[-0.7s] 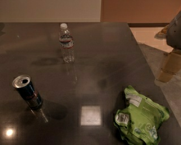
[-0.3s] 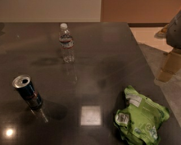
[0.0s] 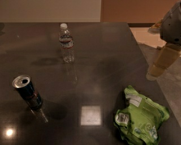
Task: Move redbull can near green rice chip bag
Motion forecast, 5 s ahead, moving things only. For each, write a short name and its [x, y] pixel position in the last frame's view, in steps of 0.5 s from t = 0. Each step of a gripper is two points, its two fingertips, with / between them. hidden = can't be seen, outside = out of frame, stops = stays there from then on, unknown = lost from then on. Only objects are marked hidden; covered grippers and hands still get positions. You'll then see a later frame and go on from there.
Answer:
robot gripper: [150, 77]/[150, 31] [127, 71]/[128, 25] [105, 70]/[105, 27] [86, 73]/[84, 31] [71, 78]/[66, 36] [59, 87]/[51, 44] [51, 94]/[42, 50] [45, 98]/[35, 55] [38, 103]/[28, 61] [32, 104]/[23, 66] [25, 99]/[21, 73]

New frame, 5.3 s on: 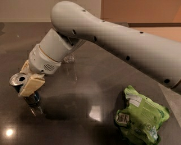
blue Red Bull can: [25, 89] [31, 84] [47, 76] [66, 72] [87, 74] [104, 76] [113, 78] [113, 81] [112, 83] stops
robot gripper: [21, 95]/[20, 77] [25, 90]/[25, 72] [39, 82]/[42, 63] [58, 77]/[62, 58] [80, 78]/[84, 60] [97, 80]/[102, 62] [106, 82]/[111, 65] [107, 83]/[112, 68] [106, 85]/[111, 70] [106, 85]/[110, 71] [105, 85]/[109, 71]

